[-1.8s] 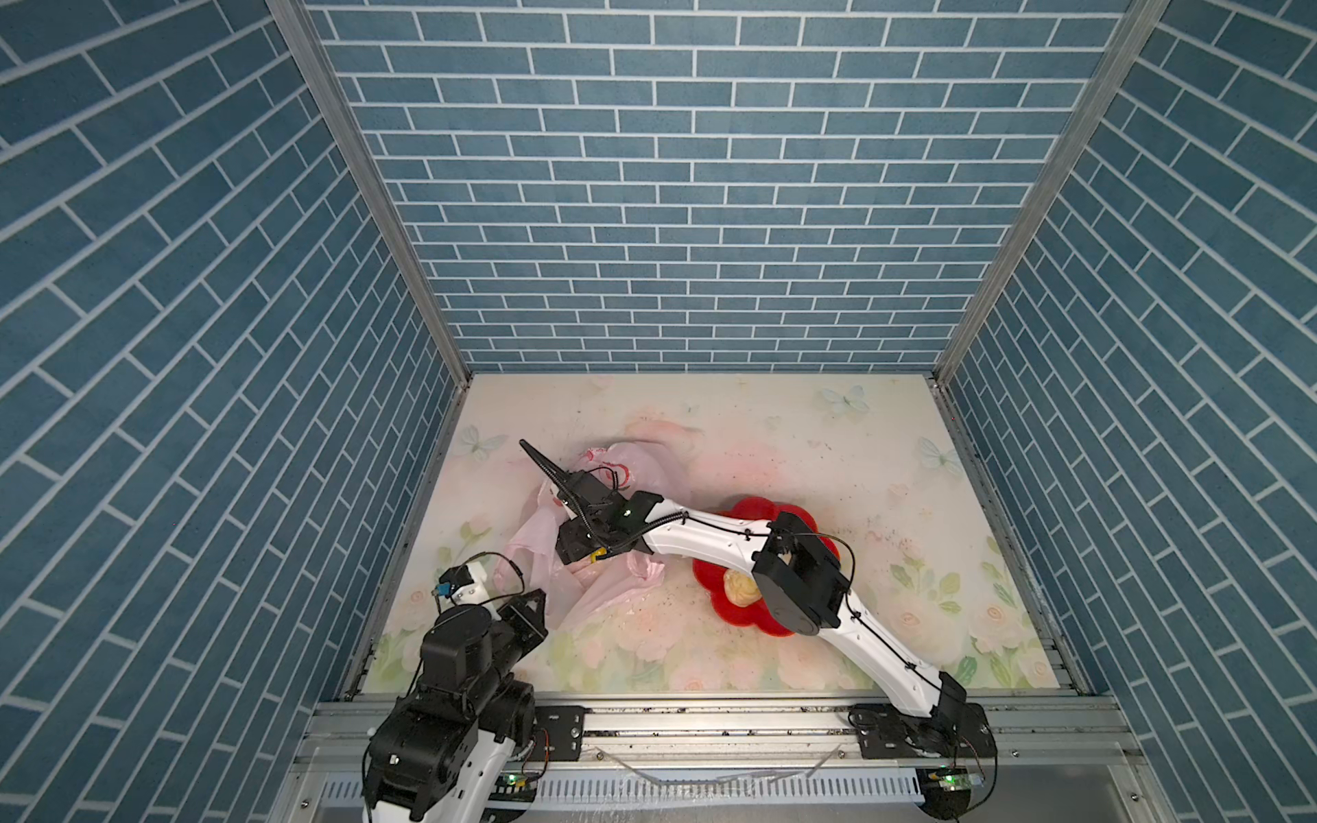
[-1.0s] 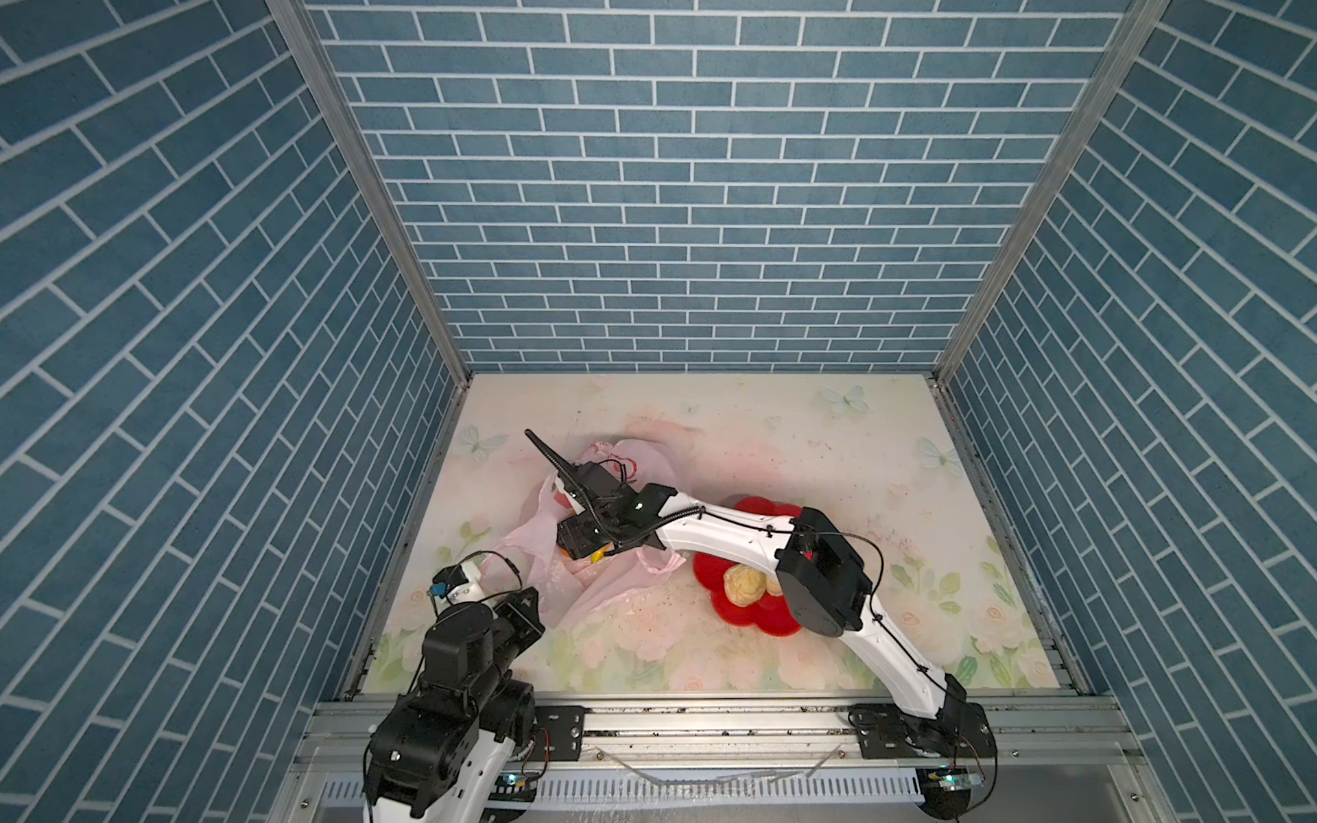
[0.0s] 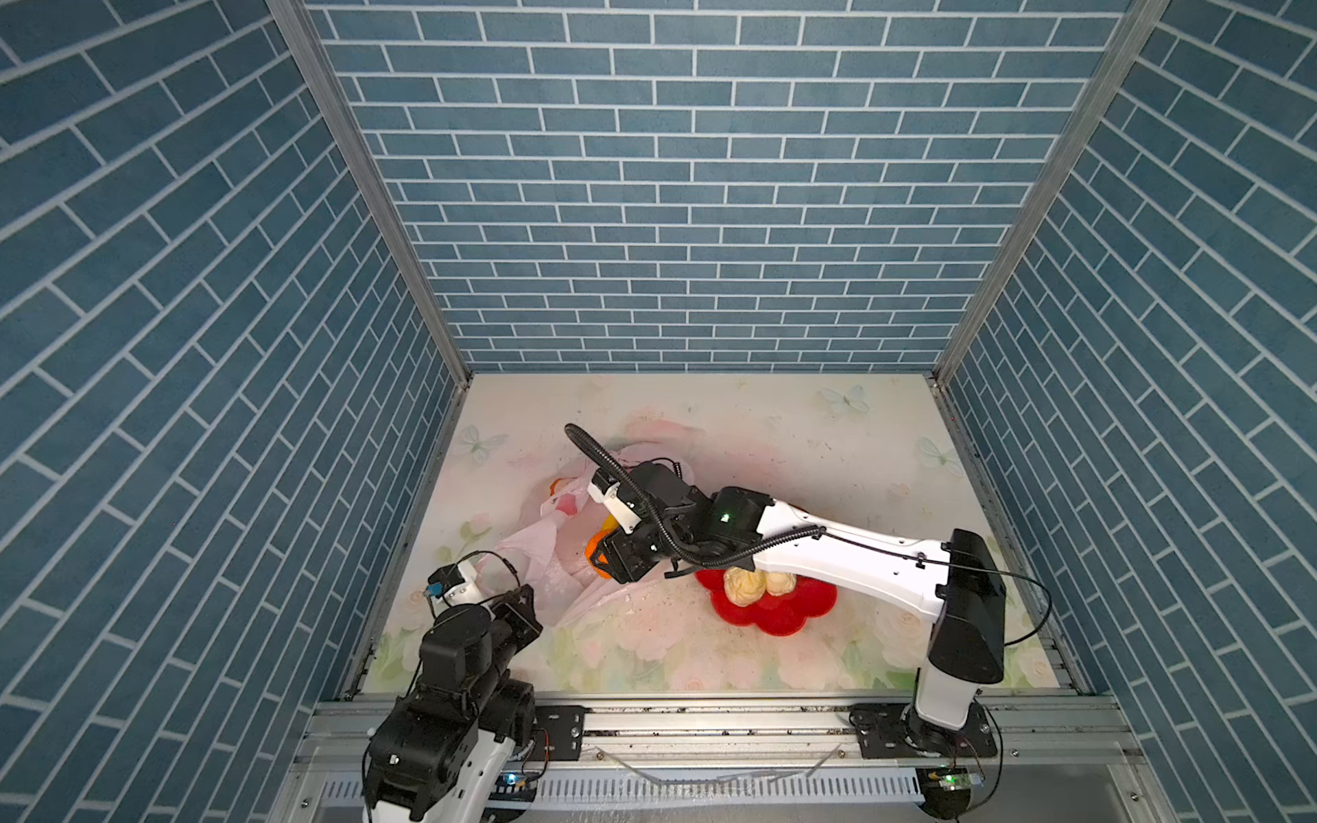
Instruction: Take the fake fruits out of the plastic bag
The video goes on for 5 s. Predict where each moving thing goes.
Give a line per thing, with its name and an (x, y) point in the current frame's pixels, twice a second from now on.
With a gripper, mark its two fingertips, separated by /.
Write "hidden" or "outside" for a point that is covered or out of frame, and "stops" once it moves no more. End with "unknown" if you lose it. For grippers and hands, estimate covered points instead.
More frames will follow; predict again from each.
fake orange: (601, 547) (662, 510) (722, 472) hidden hidden hidden hidden hidden hidden hidden (761, 527)
robot's right gripper: (595, 559)/(620, 539) (607, 532)/(633, 511) (702, 471)/(730, 459) (755, 496)/(784, 489) (757, 508)/(785, 504) (754, 513)/(781, 509) (753, 516)/(779, 512) (752, 516)/(781, 512) (750, 517)/(783, 511) (754, 513)/(788, 507) (726, 488)/(758, 479)

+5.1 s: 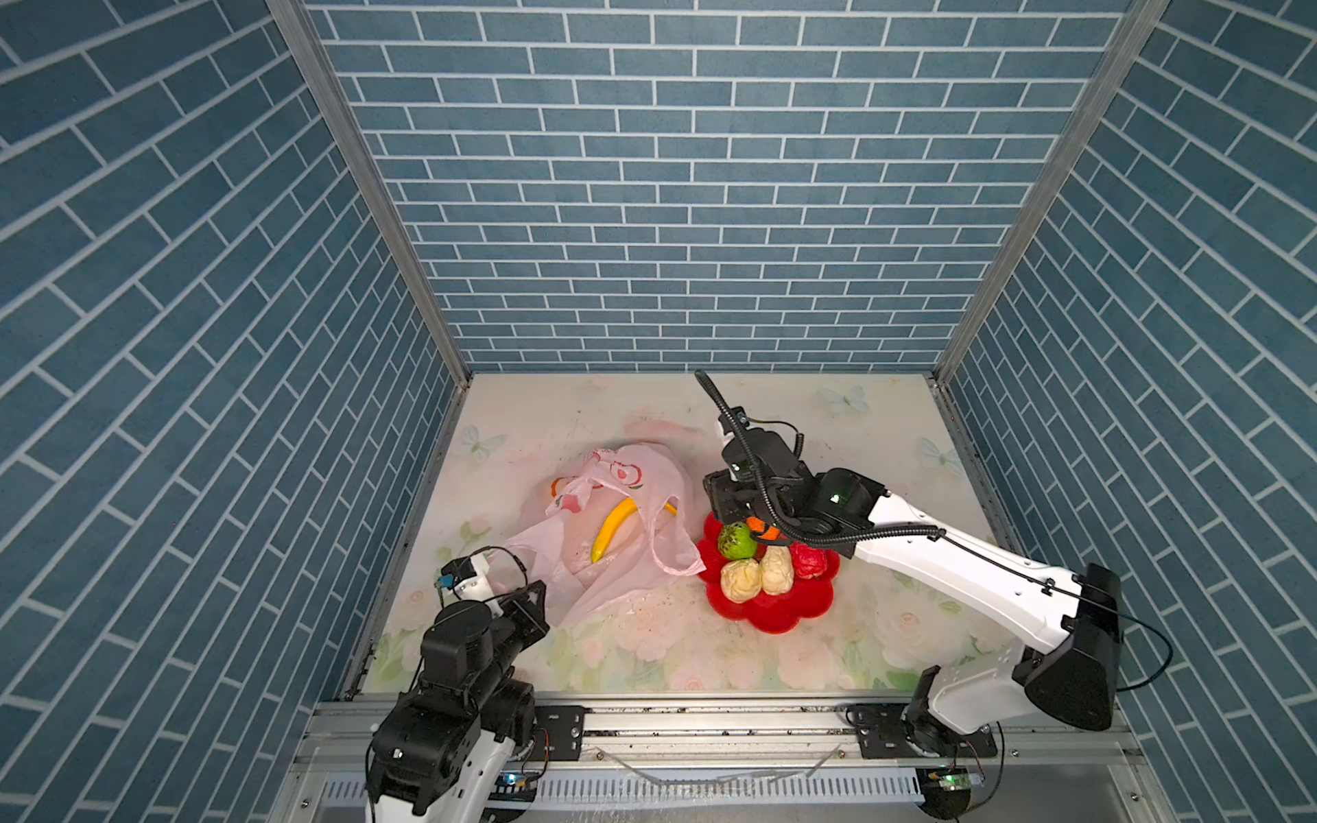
robot's left gripper: (542, 585)/(543, 584) (545, 585)/(545, 584) (542, 584)/(543, 584) (542, 583)/(543, 582) (550, 583)/(551, 582) (559, 584)/(560, 583) (561, 580)/(562, 580) (561, 580)/(562, 579) (562, 576)/(563, 575) (559, 571)/(559, 570) (556, 562)/(557, 562)
robot's right gripper: (707, 483)/(738, 473) (612, 493)/(641, 479) (573, 532)/(597, 520) (595, 525)/(621, 519) (595, 520)/(622, 518) (597, 513)/(624, 513) (598, 516)/(623, 516) (604, 519)/(622, 519) (606, 517)/(618, 517) (601, 515)/(611, 514) (590, 509)/(601, 508)

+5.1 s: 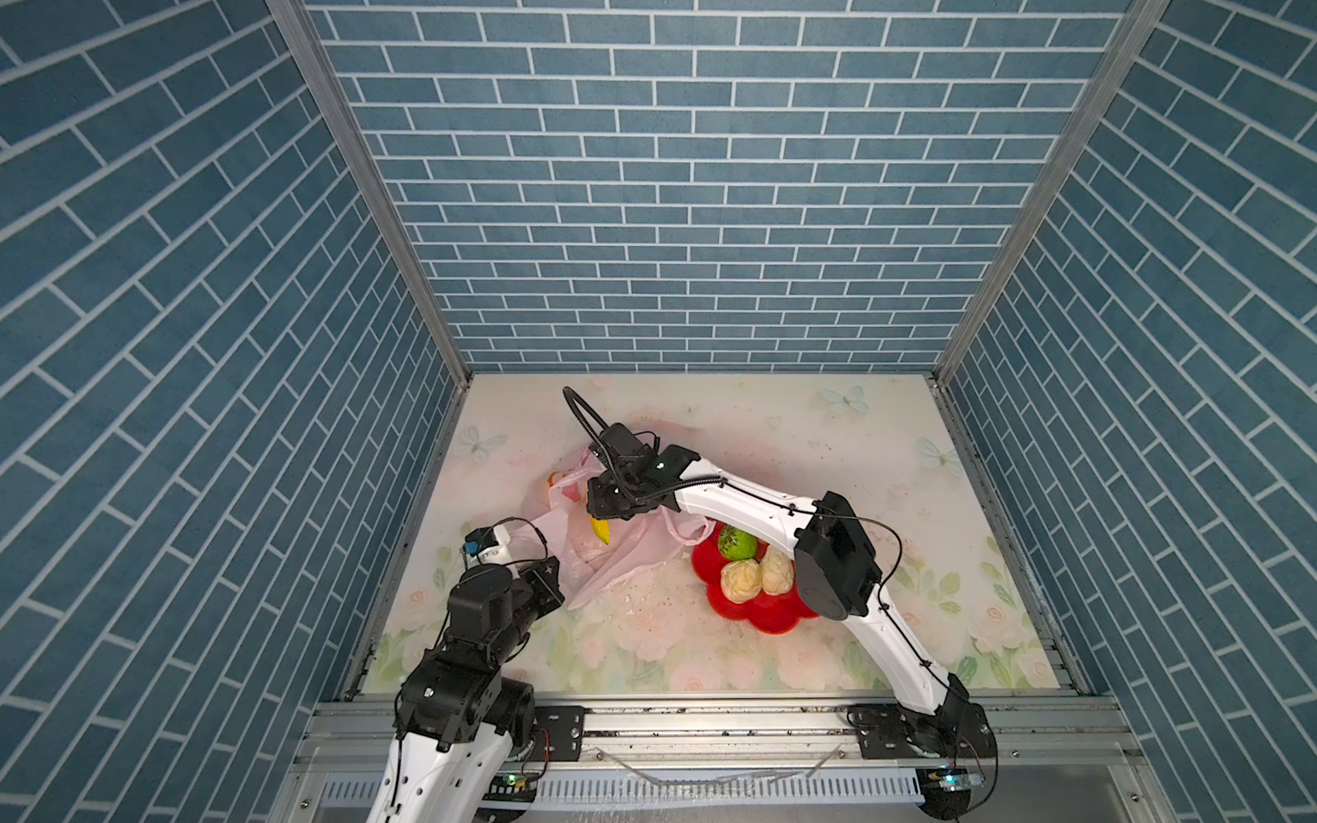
fake banana: (601, 510) (601, 516) (617, 530) (633, 543) (688, 512) (746, 506) (754, 535) (733, 549) (722, 563) stops
robot's left gripper: (556, 560)/(557, 560) (550, 543)/(551, 542) (545, 536)/(547, 536) (540, 534)/(542, 533) (538, 539)/(539, 539) (536, 541)/(537, 540) (514, 546)/(516, 545) stops
robot's right gripper: (589, 507)/(600, 507) (592, 518)/(602, 516) (606, 555)/(615, 550) (632, 562)/(641, 556) (670, 535)/(679, 528) (755, 514)/(766, 509) (755, 538)/(766, 535) (724, 563)/(734, 560) (714, 572)/(725, 569) (712, 579)/(722, 577) (713, 583)/(723, 580)

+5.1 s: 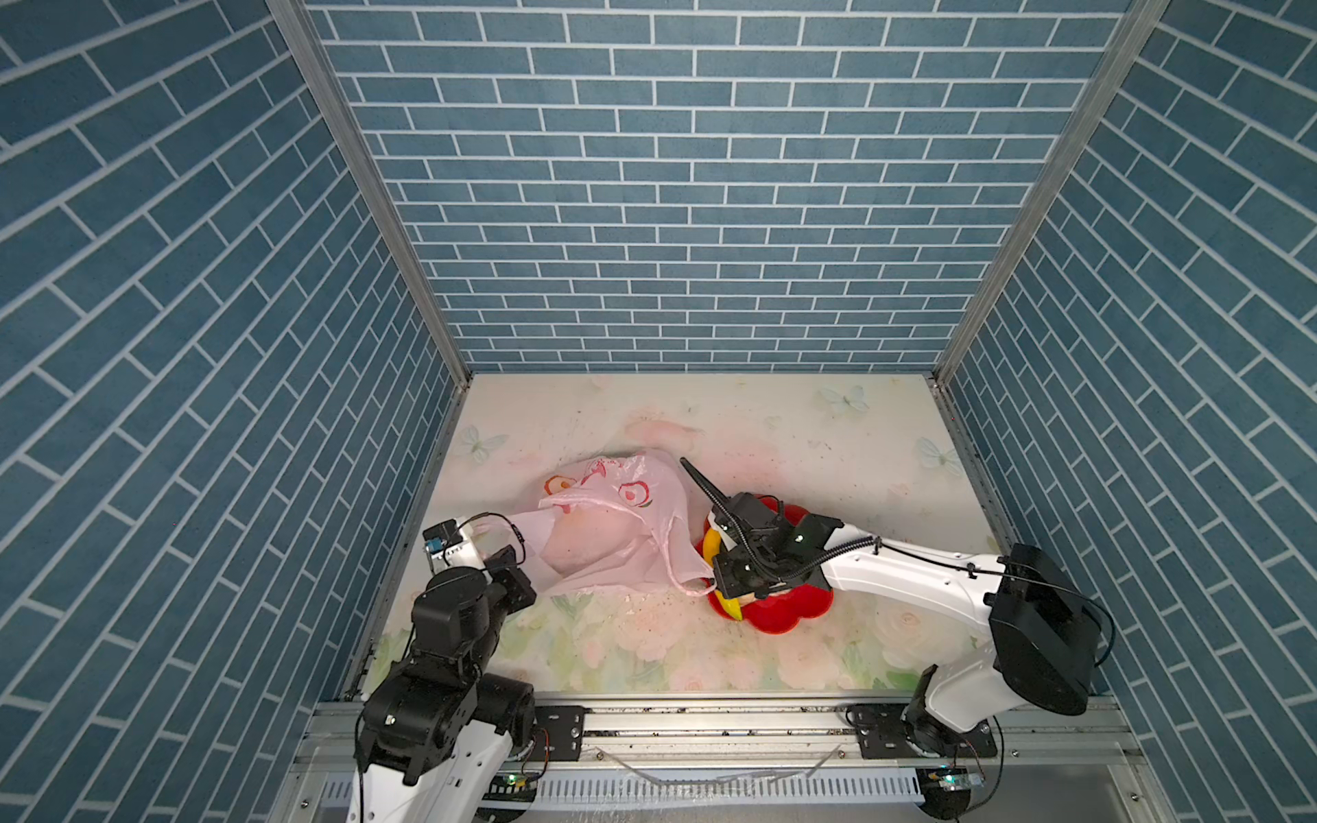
robot's right gripper: (713, 583)/(723, 580) (711, 584)/(726, 580) (710, 587)/(730, 582) (715, 590)/(737, 584) (716, 588)/(738, 581) (712, 570)/(735, 563) (733, 531)/(755, 525) (685, 511)/(704, 500) (608, 524)/(616, 519) (595, 550)/(600, 545) (587, 557)/(592, 553)

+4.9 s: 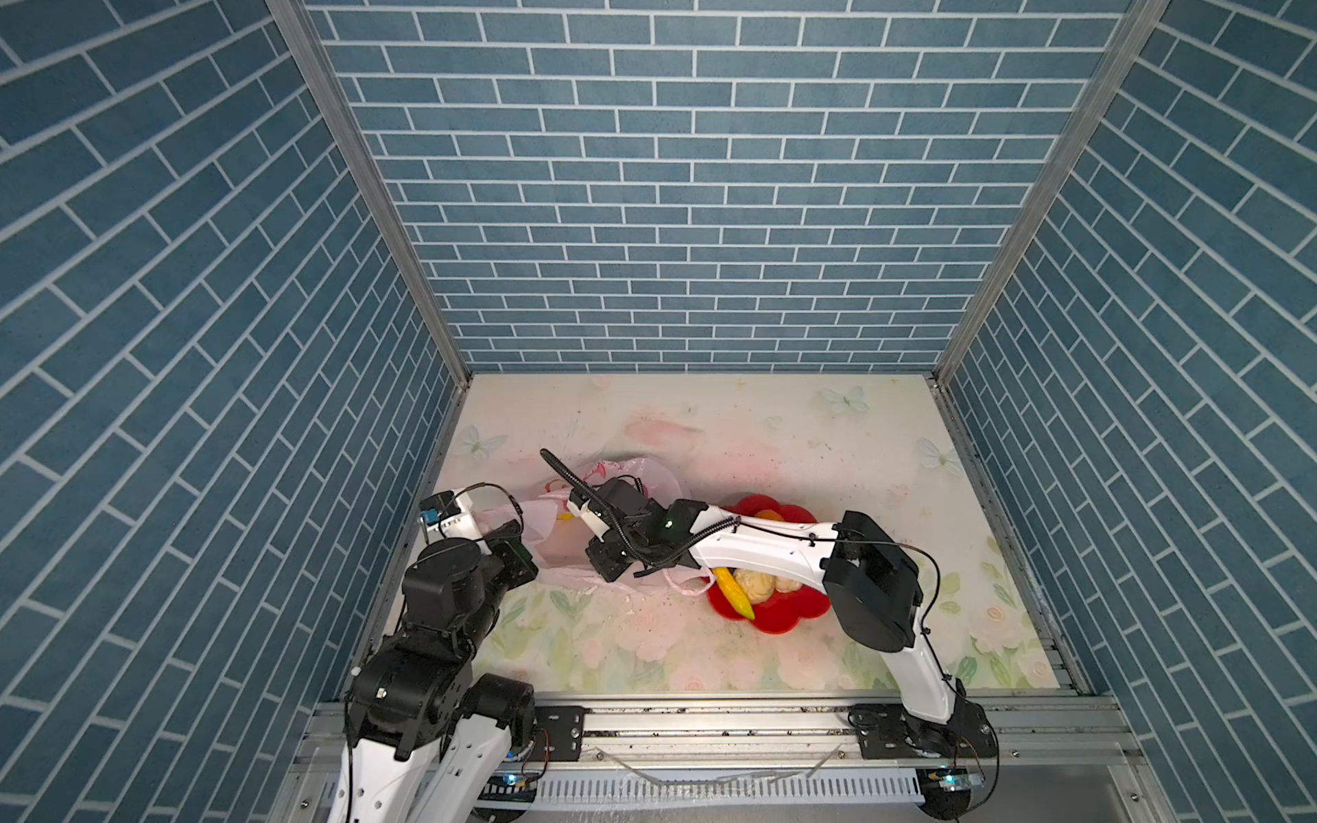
robot's left gripper: (516, 524)/(517, 523) (512, 526)/(514, 526) (510, 530)/(512, 529) (526, 581)/(527, 580) (532, 591)/(532, 590) (537, 593)/(537, 593) (532, 572)/(532, 572) (514, 536)/(514, 536) (506, 511)/(506, 511) (510, 542)/(510, 542) (522, 550)/(522, 550)
robot's right gripper: (589, 557)/(594, 552) (591, 569)/(594, 564) (586, 573)/(589, 568) (559, 548)/(569, 537) (546, 537)/(573, 518) (528, 518)/(560, 504) (541, 524)/(572, 509) (544, 510)/(576, 492) (581, 535)/(610, 511) (580, 495)/(603, 458) (583, 519)/(600, 484)

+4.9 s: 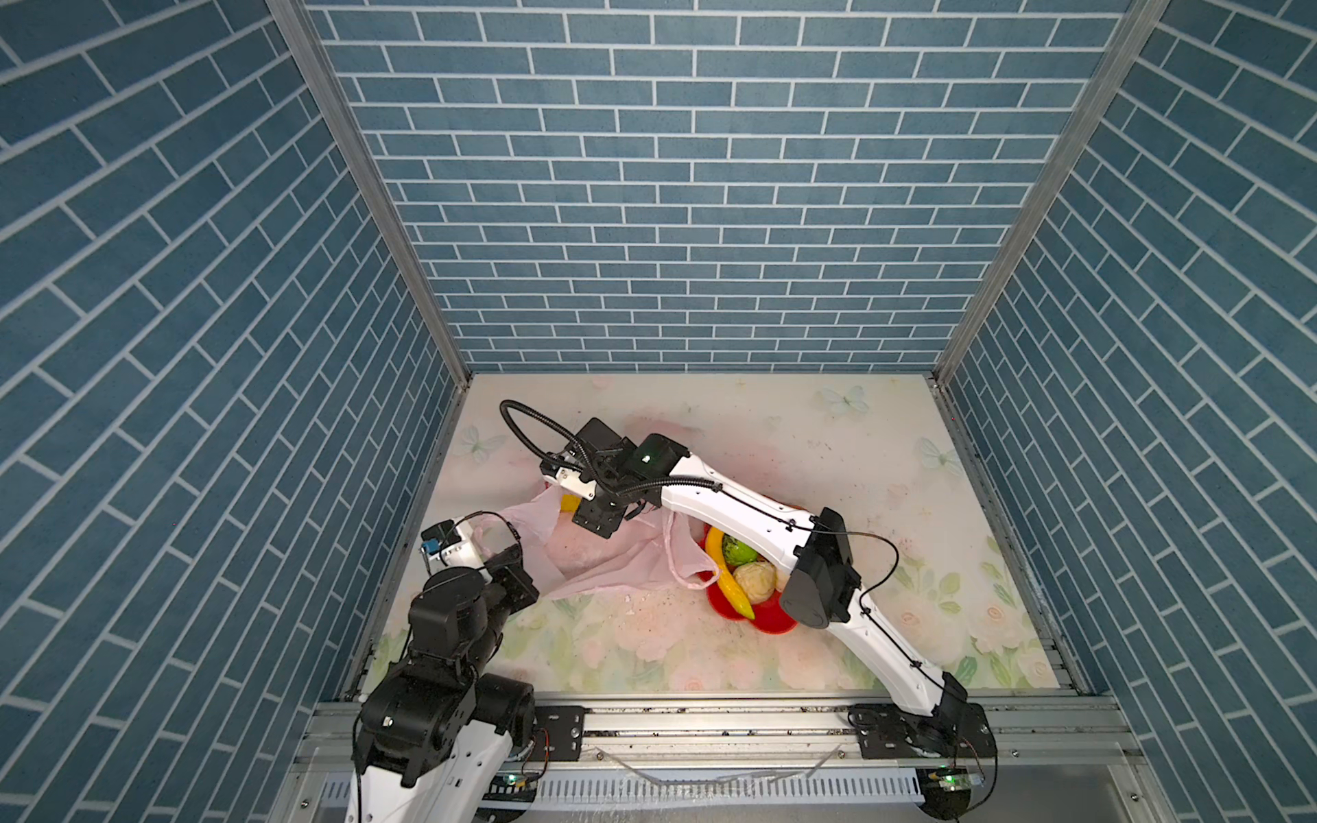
robot's right gripper: (584, 524)/(601, 488) (563, 492)/(582, 456) (560, 497)/(573, 470) (556, 472)/(558, 469) (550, 453)/(551, 452) (551, 448)/(551, 447) (551, 439)/(551, 438) (562, 458)/(566, 450) (571, 484)/(590, 452) (614, 503)/(630, 486) (588, 541)/(600, 530)

